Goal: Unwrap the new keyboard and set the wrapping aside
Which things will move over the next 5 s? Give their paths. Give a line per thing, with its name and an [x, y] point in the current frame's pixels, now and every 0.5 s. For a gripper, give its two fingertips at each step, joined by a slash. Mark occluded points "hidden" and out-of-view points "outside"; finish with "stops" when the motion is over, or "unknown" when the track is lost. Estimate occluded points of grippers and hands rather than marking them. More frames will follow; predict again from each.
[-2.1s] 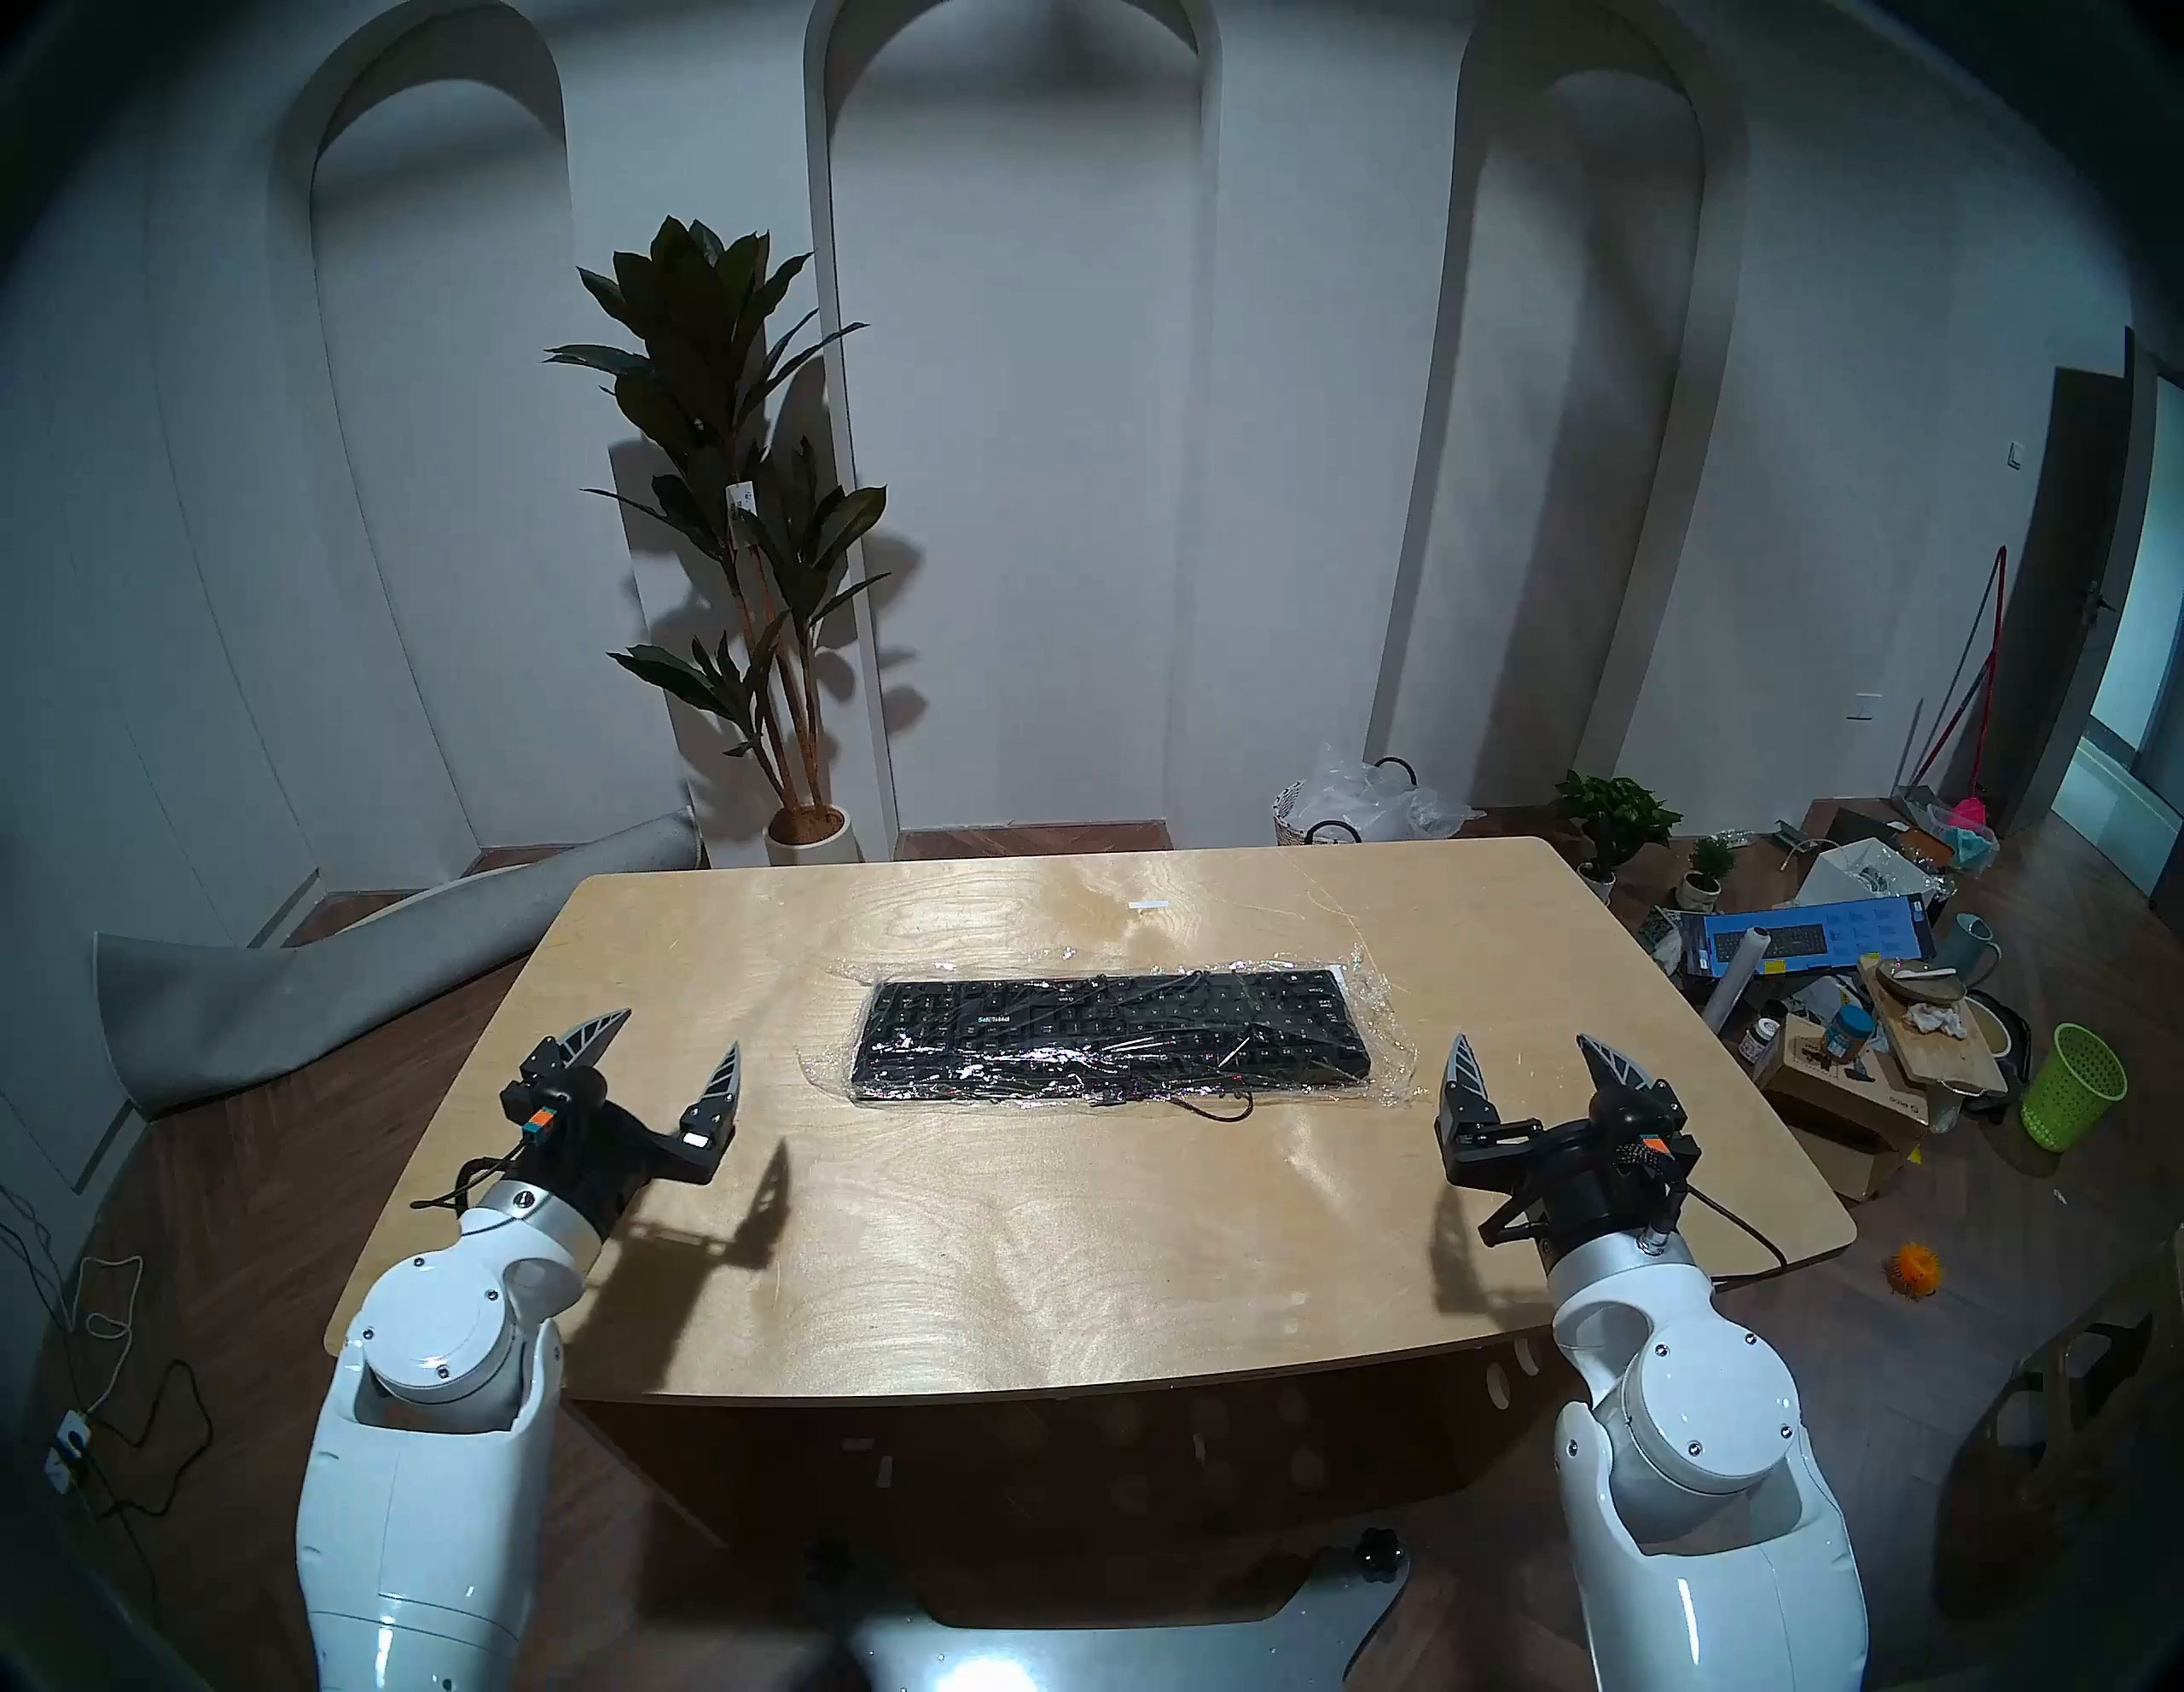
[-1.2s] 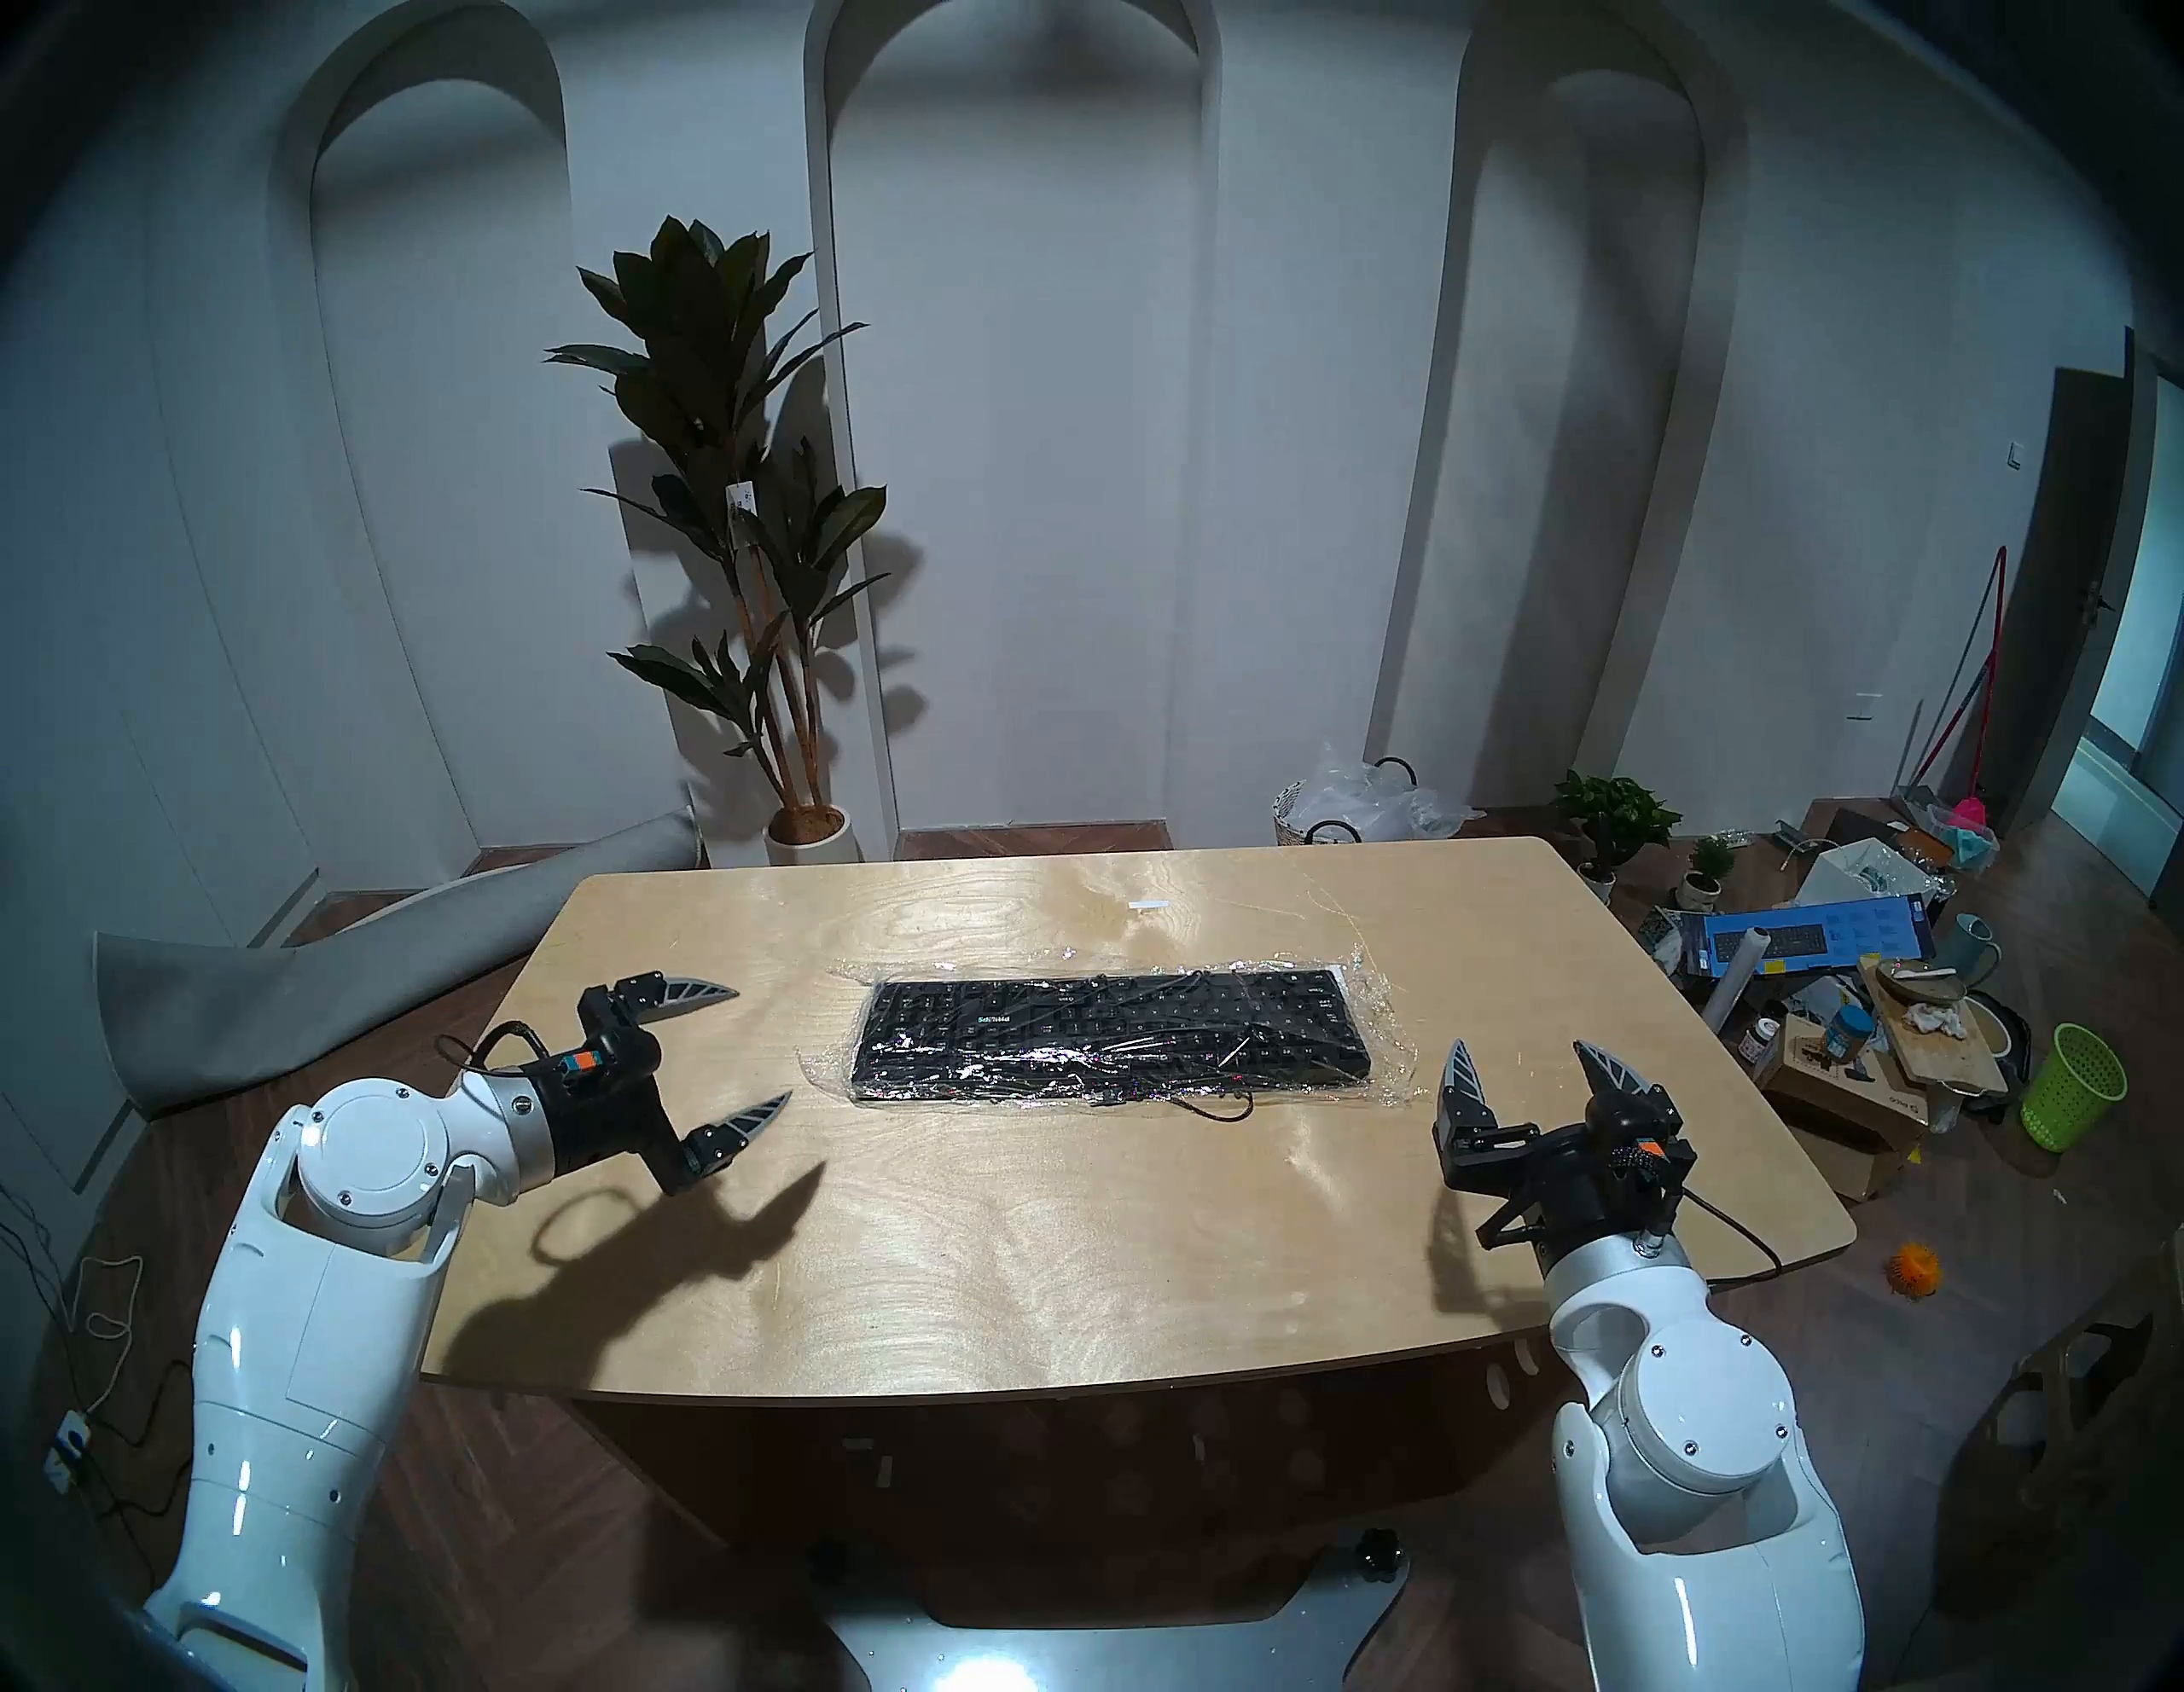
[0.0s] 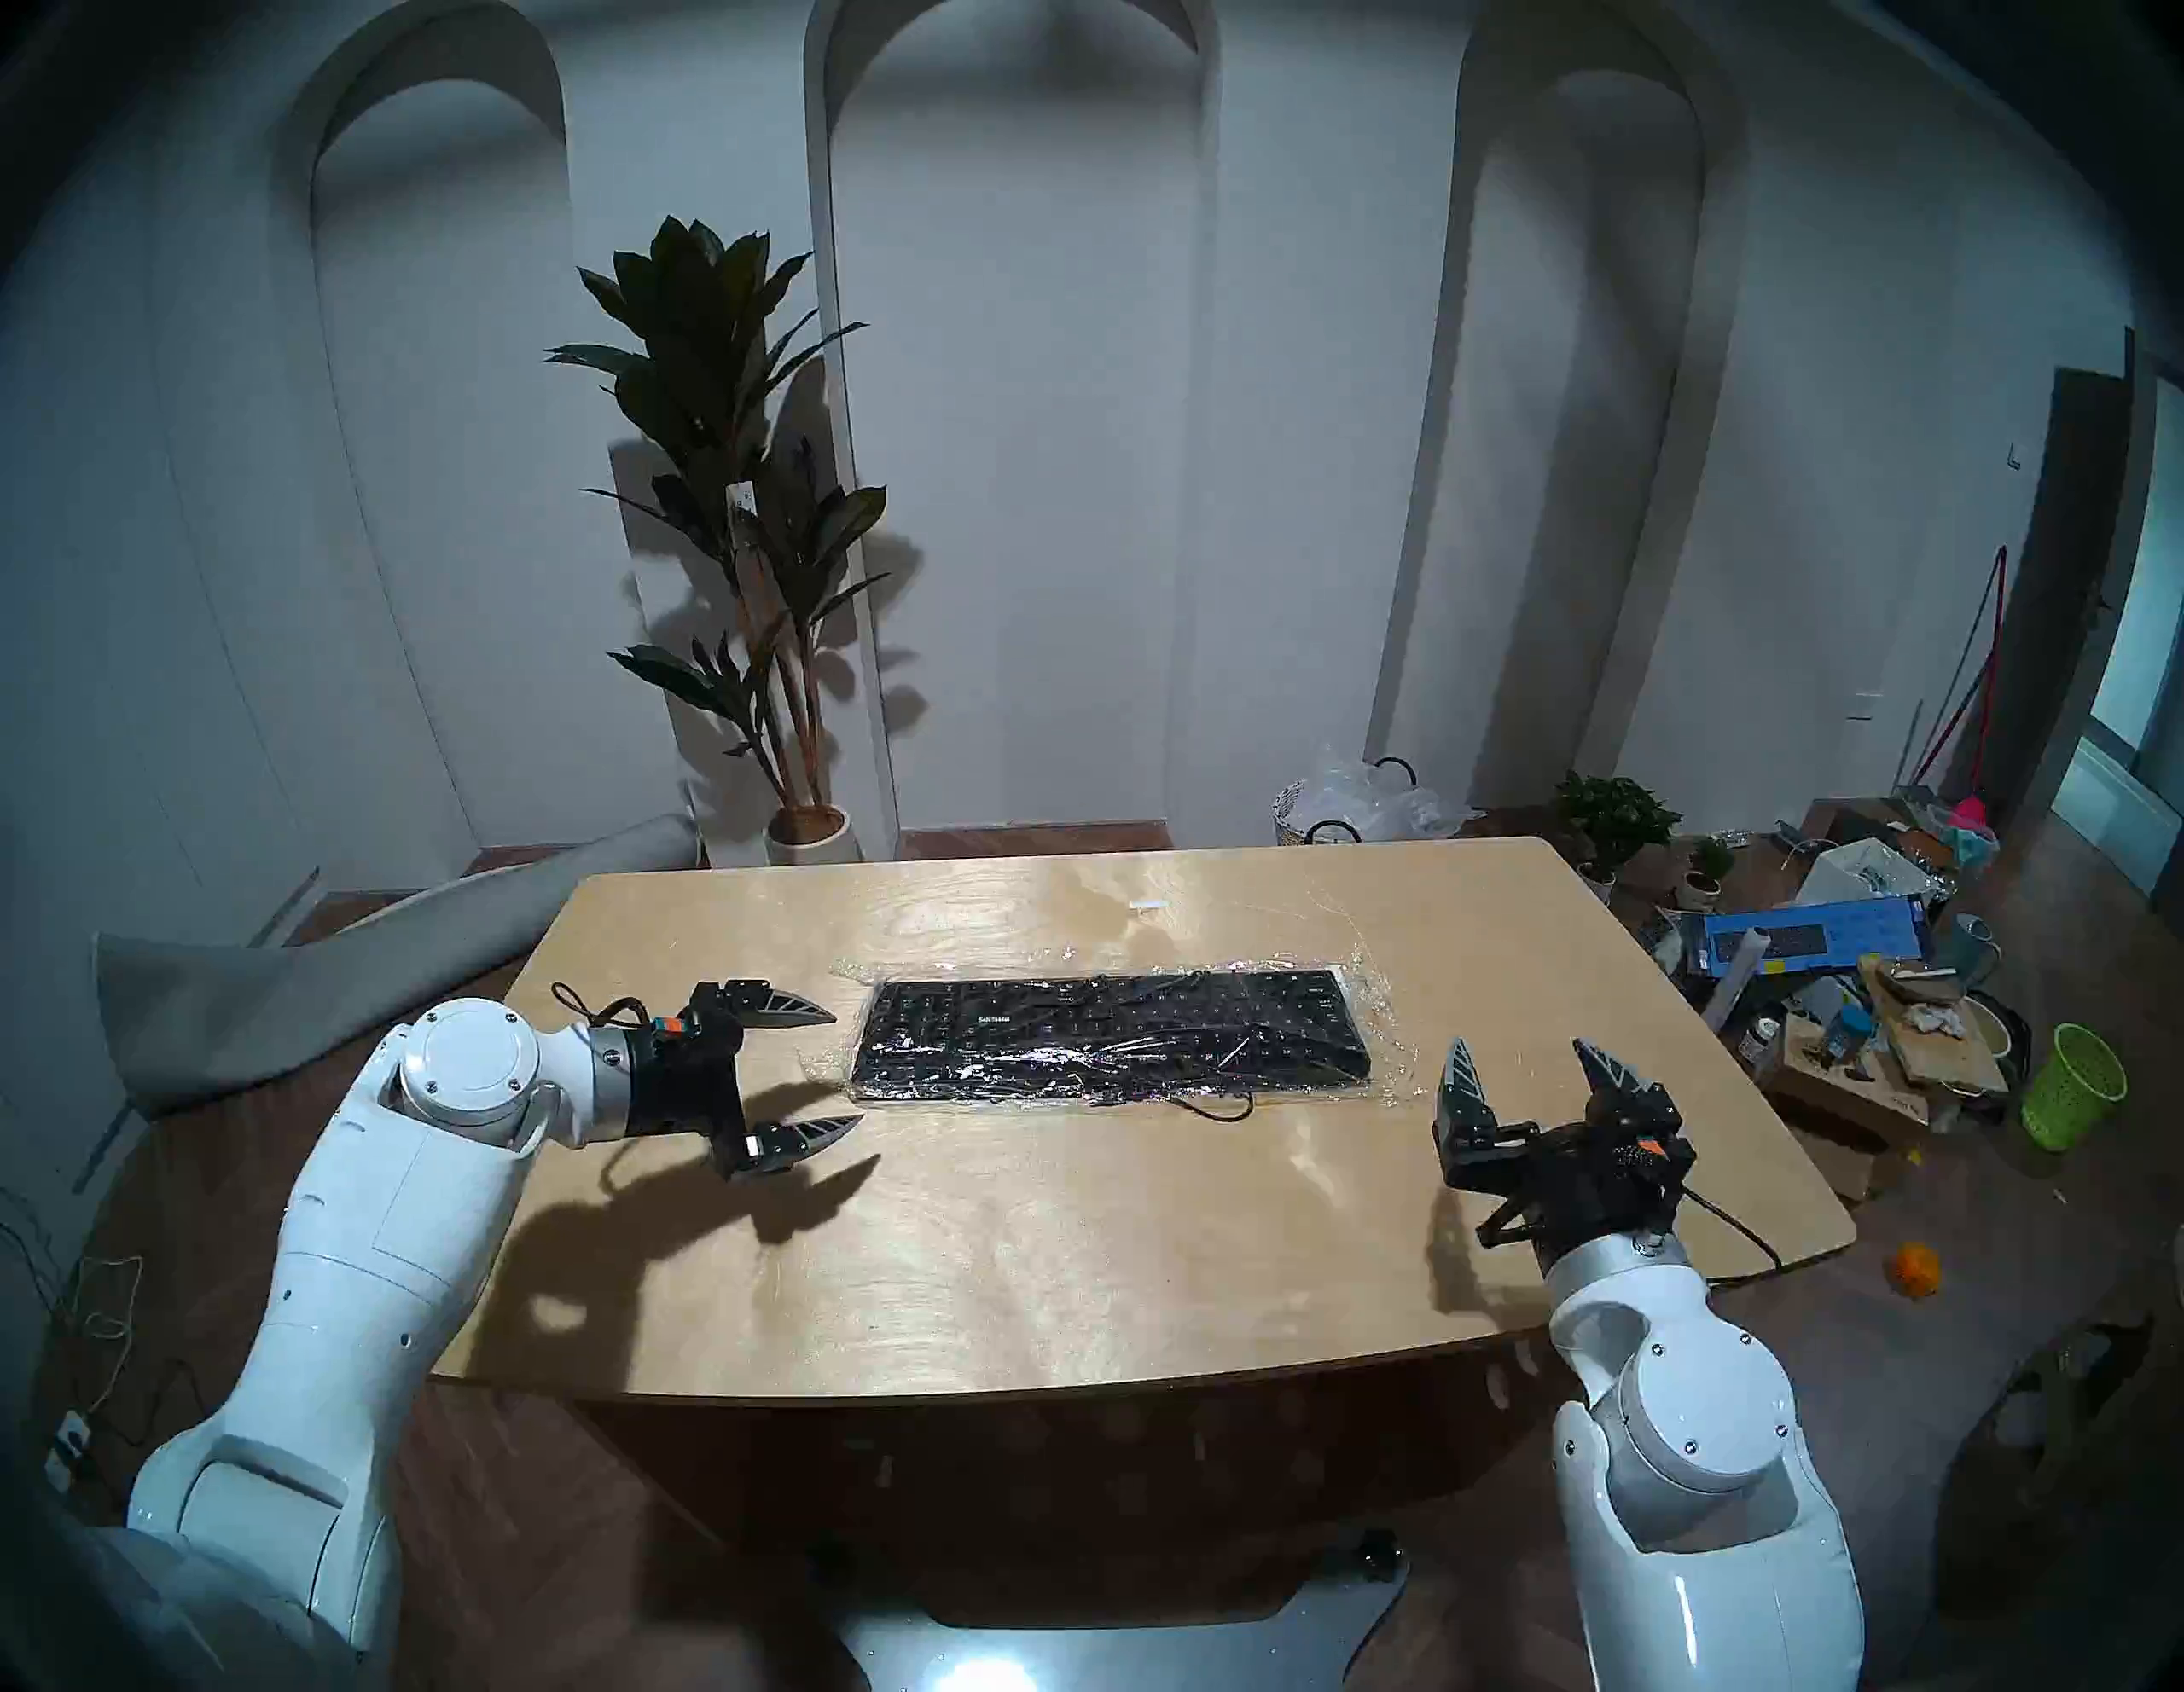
clear plastic wrap: [1113, 1030] [1113, 1030] [1114, 1032] [1117, 1035] [1121, 1038] [1122, 1042] [1123, 1045] [1145, 1010] [1164, 865] [1065, 624] [889, 473]
robot's left gripper: [836, 1025]/[860, 1113] [861, 1042]/[879, 1129] [856, 1046]/[867, 1131] [860, 1041]/[864, 1125] [861, 1050]/[863, 1081] [859, 1043]/[860, 1072] [833, 1073]/[833, 1075] [906, 869]/[906, 872] [993, 604]/[995, 606] [907, 227]/[909, 230] outside

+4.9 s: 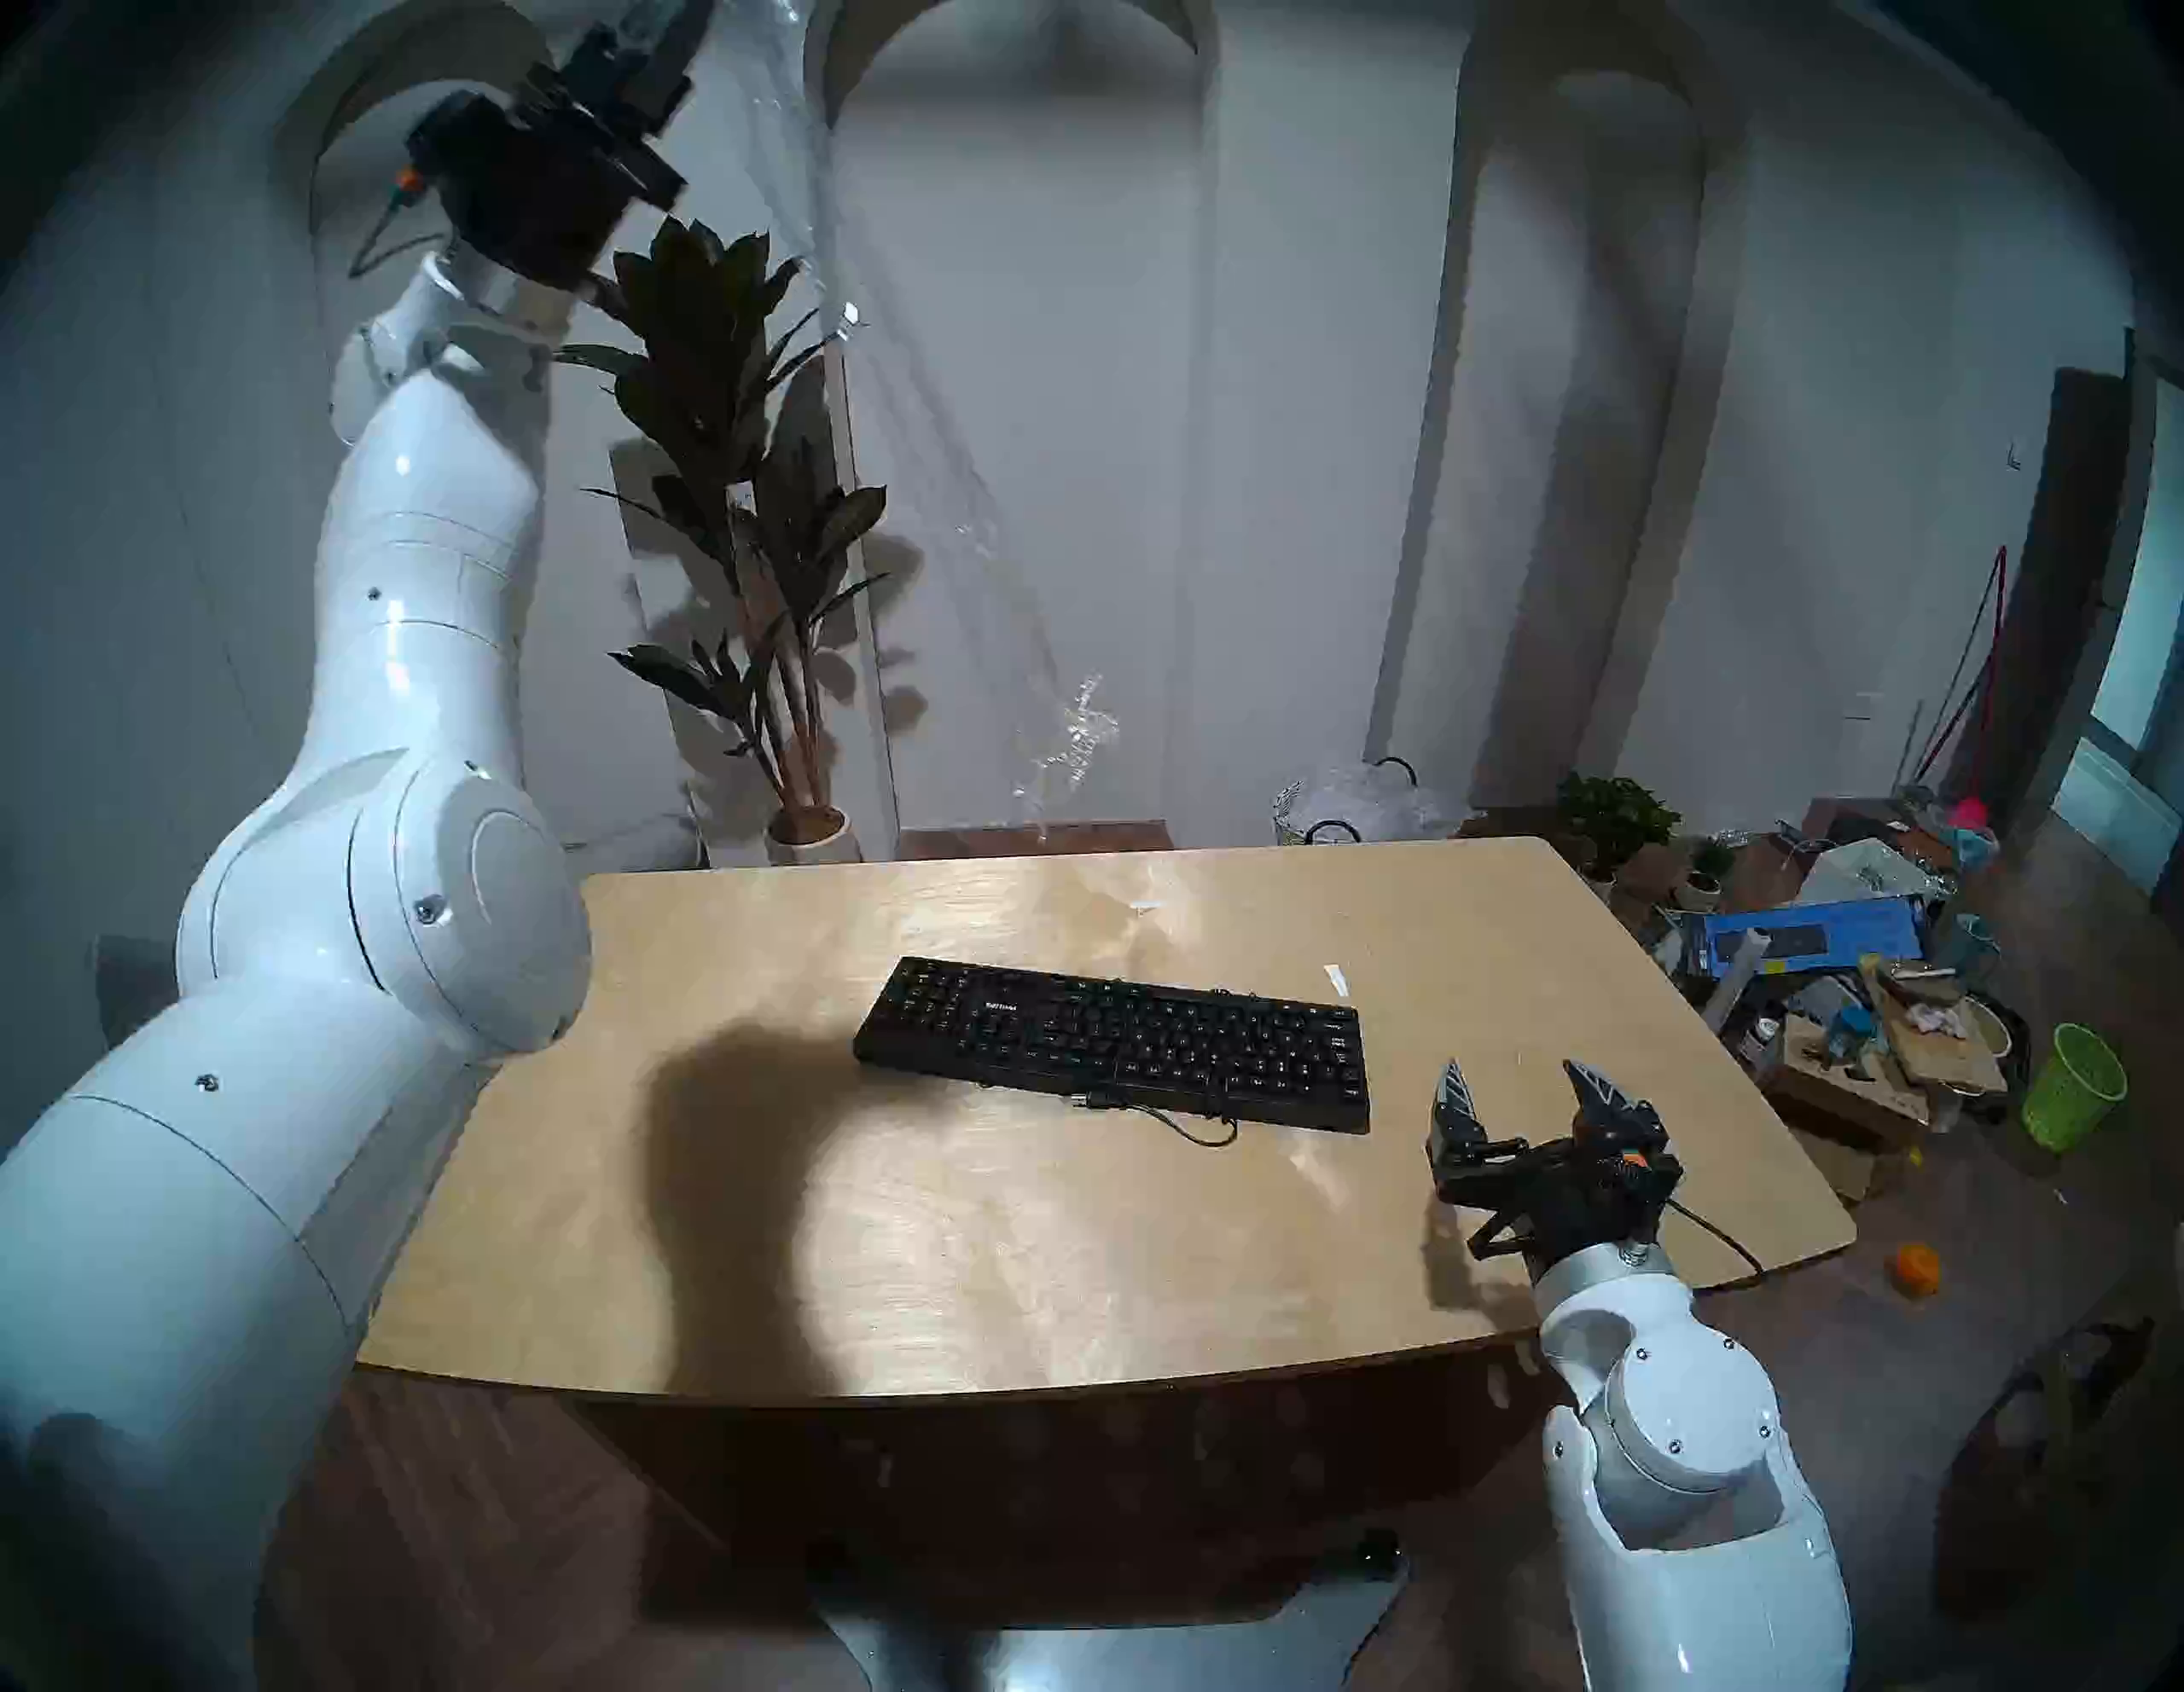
clear plastic wrap: [928, 443] [731, 591] [590, 753] [673, 973] [744, 1036] [756, 1069] [754, 1102] [756, 1117] [757, 1129] [753, 1126] [752, 1109]
robot's left gripper: outside outside [489, 280]/[491, 281] [685, 581]/[688, 583] [813, 642]/[815, 644] [757, 622]/[759, 624] [686, 788]/[688, 790] [723, 901]/[724, 903] [710, 974]/[729, 1010] [682, 958]/[718, 1033] [649, 834]/[691, 912]

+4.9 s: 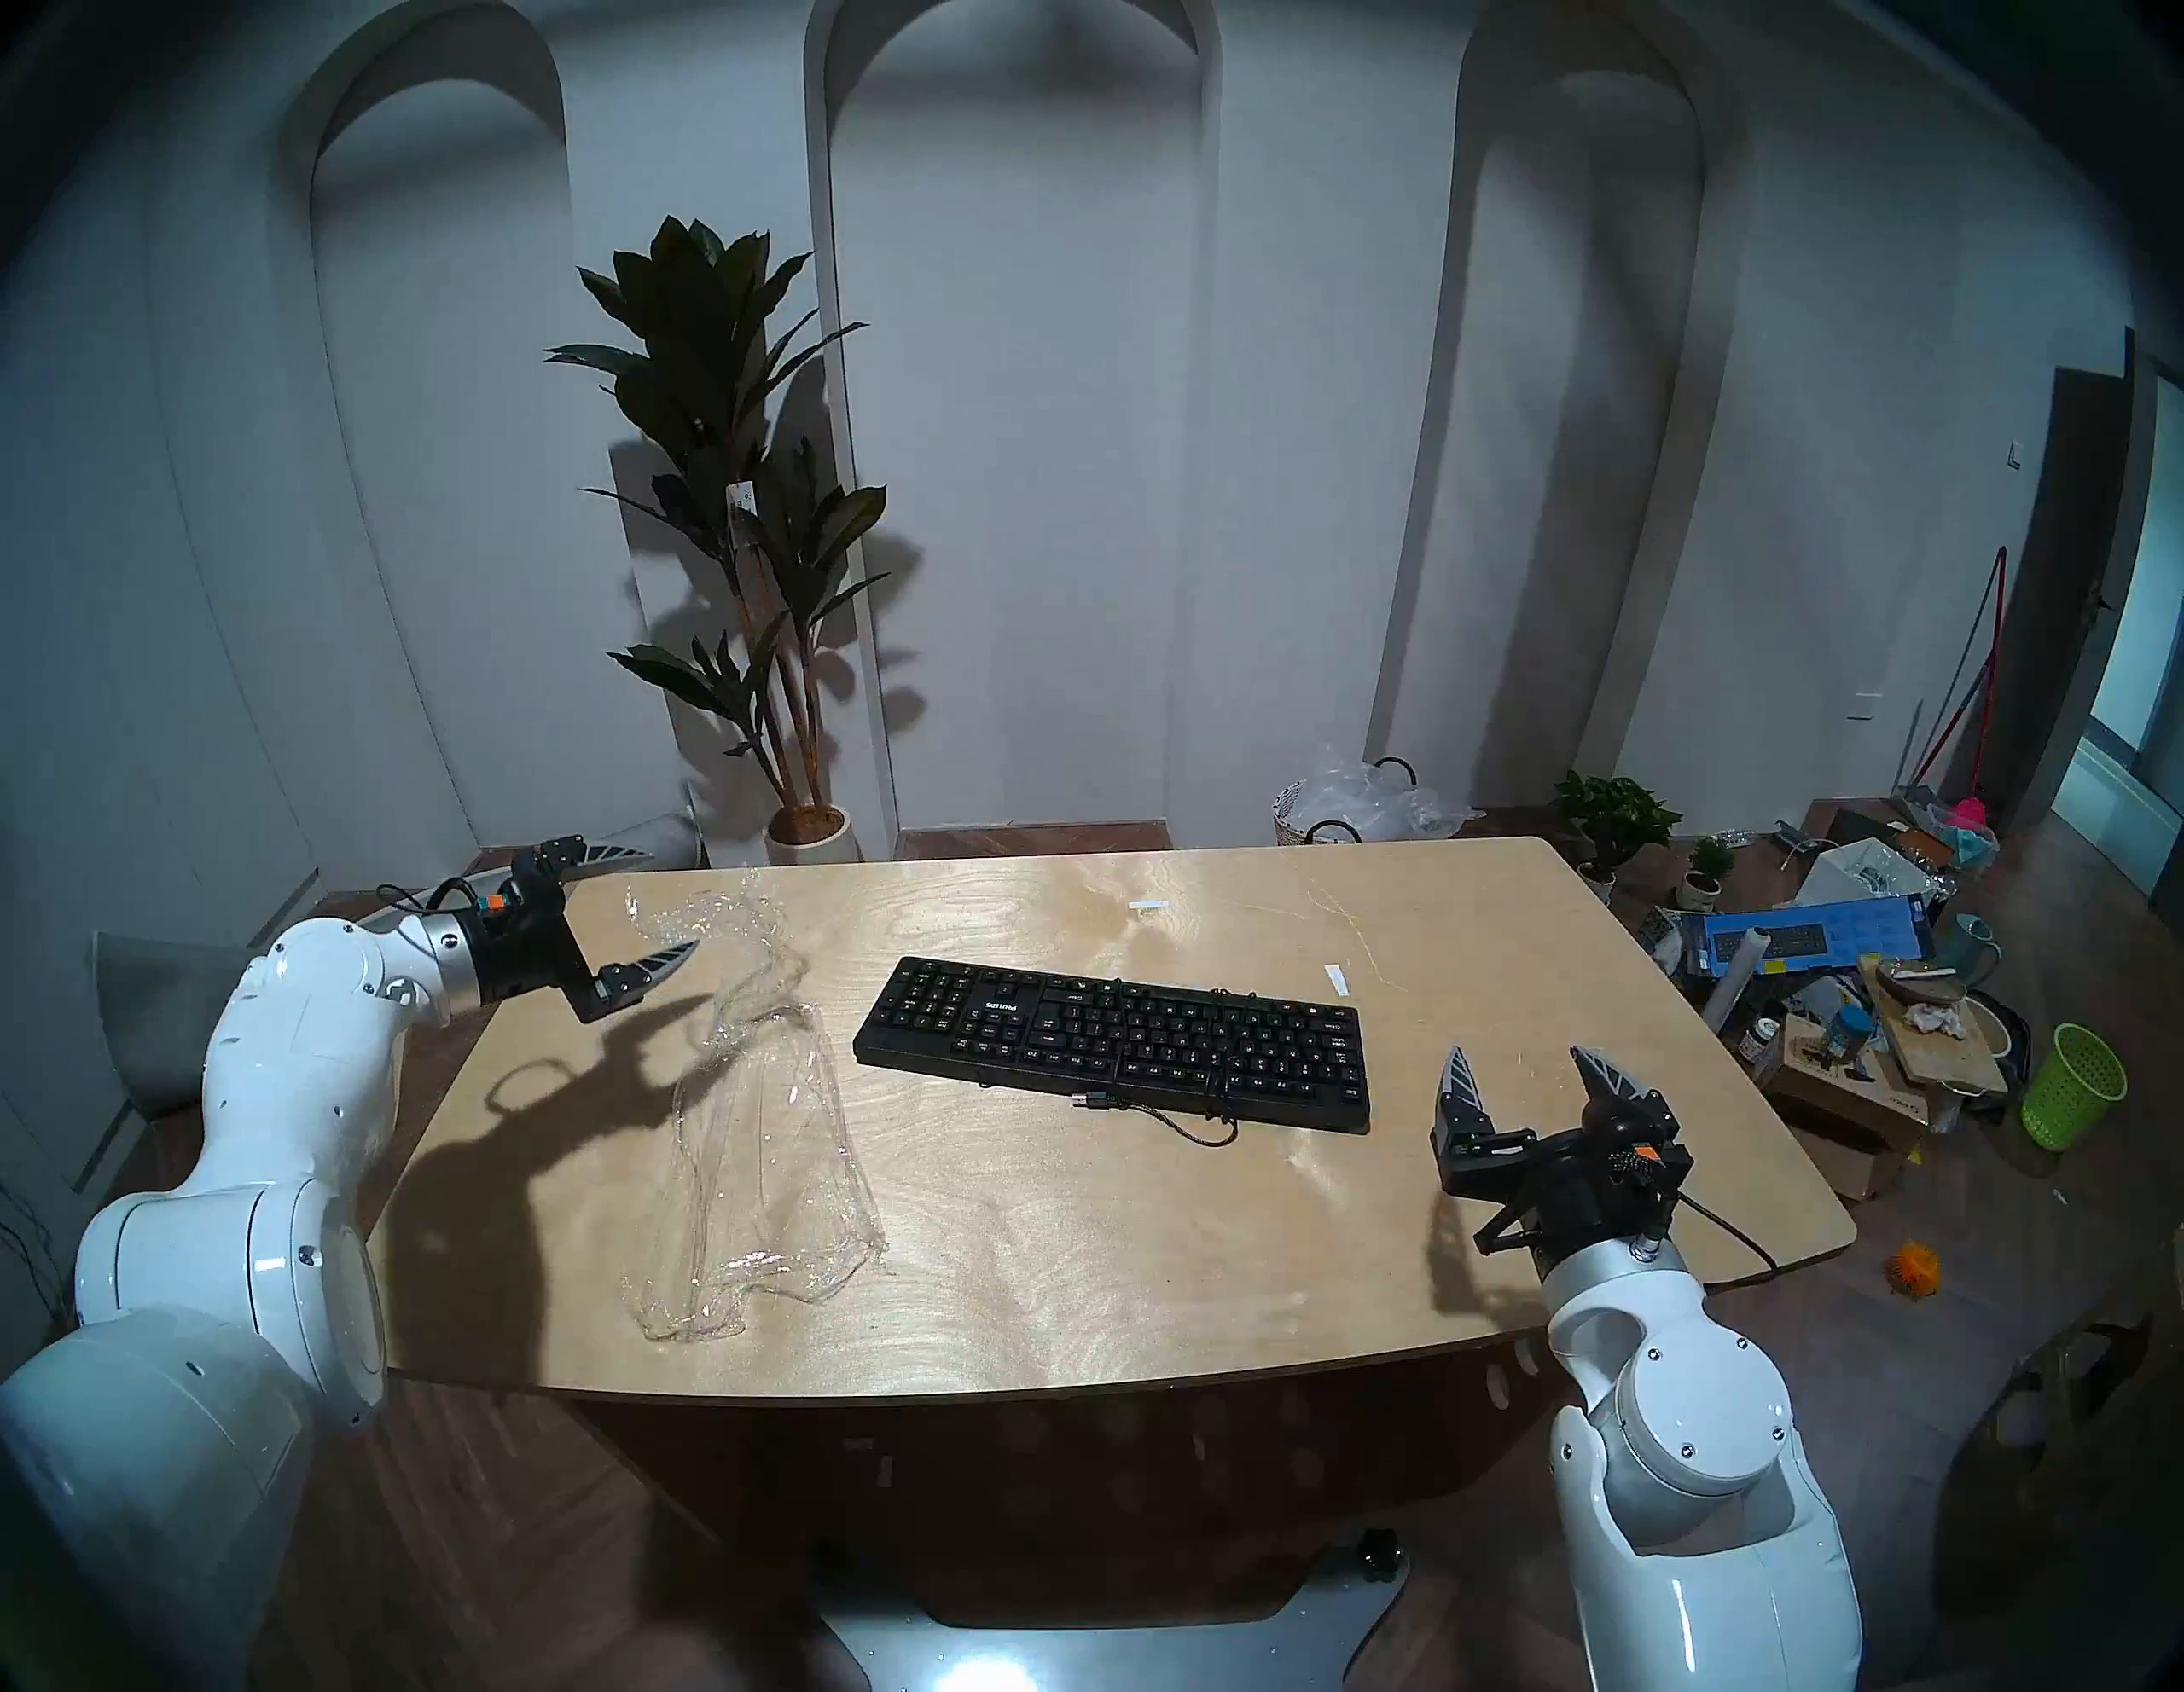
robot's left gripper: [652, 854]/[693, 931] [657, 694]/[709, 773] [745, 863]/[774, 943] [709, 1043]/[721, 1125] [693, 955]/[705, 1041] [673, 889]/[689, 978] [645, 848]/[665, 939] [589, 767]/[620, 856] [489, 671]/[546, 745] [498, 747]/[561, 788] [600, 756]/[661, 785]
robot's right gripper: [1566, 1050]/[1454, 1050] [1563, 1058]/[1452, 1058] [1562, 1055]/[1451, 1055] [1423, 1020]/[1313, 1027] [1211, 1004]/[1102, 1037] [1072, 1008]/[966, 1066] [994, 1003]/[893, 1072] [958, 981]/[862, 1050] [1061, 832]/[958, 873] [1330, 820]/[1225, 822] [1418, 895]/[1314, 879]

